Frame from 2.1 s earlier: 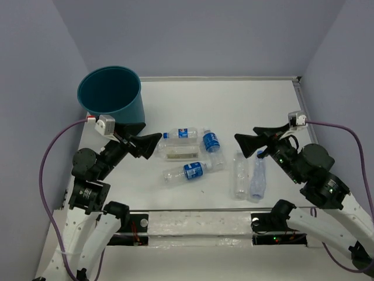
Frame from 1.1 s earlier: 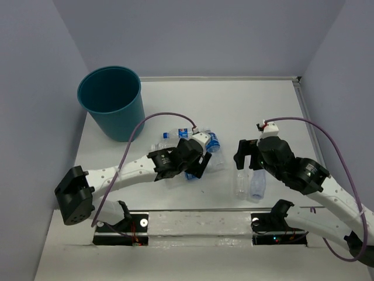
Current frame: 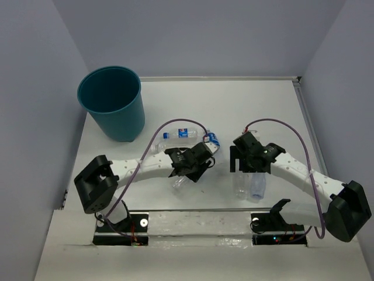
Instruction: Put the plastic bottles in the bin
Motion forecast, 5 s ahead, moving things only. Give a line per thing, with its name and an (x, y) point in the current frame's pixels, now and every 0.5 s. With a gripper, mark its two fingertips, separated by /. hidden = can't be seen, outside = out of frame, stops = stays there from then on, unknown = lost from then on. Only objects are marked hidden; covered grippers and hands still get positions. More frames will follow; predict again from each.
blue-label bottle with white cap: (191, 173) (179, 108) (119, 70) (110, 78) (119, 107) stops
clear unlabeled bottle with white cap: (240, 175) (240, 174) (244, 157) (231, 124) (178, 85) (151, 85) (130, 95) (129, 107) stops
bluish unlabeled bottle with blue cap: (258, 176) (258, 176) (258, 176) (258, 176) (258, 176) (258, 176) (258, 176) (258, 176) (258, 176) (257, 166) (215, 114)
robot's left gripper: (191, 170)/(198, 176) (179, 105)/(189, 109) (110, 69)/(122, 64) (93, 75)/(114, 63) (89, 91)/(110, 83) (75, 128)/(97, 127) (88, 130)/(110, 129) (127, 124)/(146, 128) (156, 139)/(171, 145) (158, 143)/(173, 150) (129, 137)/(146, 142)
robot's right gripper: (234, 168)/(254, 168) (232, 167)/(246, 168) (237, 150)/(249, 151) (224, 113)/(235, 113) (168, 76)/(178, 74) (115, 60)/(124, 55) (111, 73)/(127, 66) (182, 79)/(202, 76) (254, 148)/(272, 156) (259, 163)/(263, 164) (222, 89)/(225, 89)

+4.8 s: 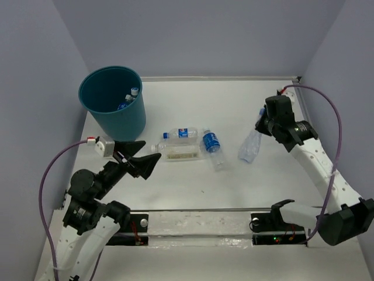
bluish unlabeled bottle with blue cap: (253, 138) (142, 69) (129, 64) (124, 69) (125, 79) (115, 95) (112, 100) stops
blue-label bottle with white cap: (214, 149) (214, 149) (214, 149) (214, 149) (214, 149) (214, 149) (214, 149) (214, 149) (218, 146) (218, 123) (133, 58)
robot's left gripper: (145, 141)/(160, 152) (94, 146)/(112, 139) (91, 148)/(107, 140) (97, 147)/(113, 139) (100, 145)/(116, 138) (103, 143)/(120, 135) (143, 136)/(159, 132) (154, 153)/(167, 144) (162, 152)/(179, 146) (152, 137)/(171, 136) (91, 133)/(107, 130)
robot's right gripper: (258, 126)/(261, 127) (139, 53)/(142, 52) (118, 59)/(122, 58) (125, 50)/(128, 50) (125, 62)/(130, 62) (116, 77)/(130, 71) (189, 84)/(203, 79) (210, 143)/(228, 139) (209, 148)/(224, 144) (217, 128)/(231, 124) (121, 60)/(132, 52)

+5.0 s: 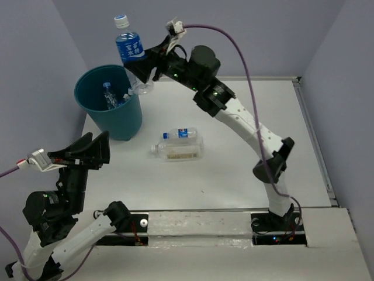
blue-label bottle with white cap: (134, 57) (119, 68) (119, 83) (122, 99) (123, 102) stops
large clear bottle with cream label: (178, 151) (178, 151) (178, 151) (178, 151) (178, 151) (178, 151) (178, 151) (179, 151) (169, 138) (136, 95) (117, 68)
robot's left gripper: (91, 131)/(108, 130) (90, 137)/(109, 132) (88, 133)/(108, 126) (90, 132)/(110, 124) (87, 133)/(107, 125) (87, 133)/(108, 124) (89, 132)/(109, 124) (89, 132)/(110, 124) (90, 132)/(111, 124) (82, 135)/(101, 126) (82, 135)/(101, 126)
robot's right gripper: (127, 60)/(138, 52) (104, 74)/(116, 66) (106, 77)/(121, 69) (106, 84)/(121, 71) (154, 100)/(166, 80) (168, 141)/(175, 124) (168, 153)/(172, 135) (169, 157)/(172, 142) (166, 147)/(170, 130) (115, 59)/(131, 40) (107, 67)/(123, 56)

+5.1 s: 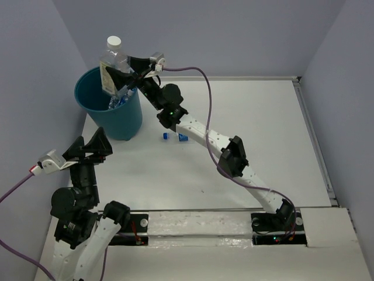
large clear bottle with cream label: (116, 68) (110, 79) (101, 83) (97, 84) (96, 87) stops
small blue-label bottle with blue cap: (181, 135) (181, 135) (181, 135) (180, 135) (179, 135) (178, 142) (178, 147) (178, 145) (181, 135) (177, 137) (174, 133)
robot's left gripper: (81, 135)/(100, 126) (81, 134)/(101, 126) (82, 133)/(102, 124) (83, 133)/(103, 124) (107, 125)/(127, 119) (127, 126)/(145, 121) (136, 135)/(152, 130) (141, 141)/(157, 135) (153, 141)/(166, 135) (163, 133)/(174, 130) (165, 132)/(172, 130)
robot's right gripper: (107, 66)/(123, 56) (104, 77)/(121, 65) (113, 61)/(128, 48) (171, 101)/(183, 85) (185, 136)/(191, 121) (185, 145)/(189, 134) (184, 149)/(188, 138) (187, 158)/(190, 149) (186, 149)/(191, 138) (181, 152)/(185, 141) (180, 153)/(184, 142)

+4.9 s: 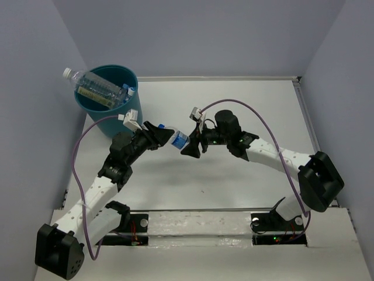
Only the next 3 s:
small blue-label bottle with blue cap: (176, 138) (169, 119) (143, 87) hidden (119, 85) (117, 88) hidden
robot's left gripper: (165, 132)/(172, 130) (161, 123)/(169, 121) (124, 66)/(137, 61) (105, 71)/(117, 65) (97, 71)/(115, 62) (93, 50)/(115, 39) (99, 93)/(121, 92)
robot's right gripper: (180, 153)/(185, 142) (182, 153)/(188, 139) (194, 148)/(204, 132) (195, 149)/(206, 133) (195, 149)/(206, 133) (196, 149)/(208, 133) (233, 131)/(248, 118)

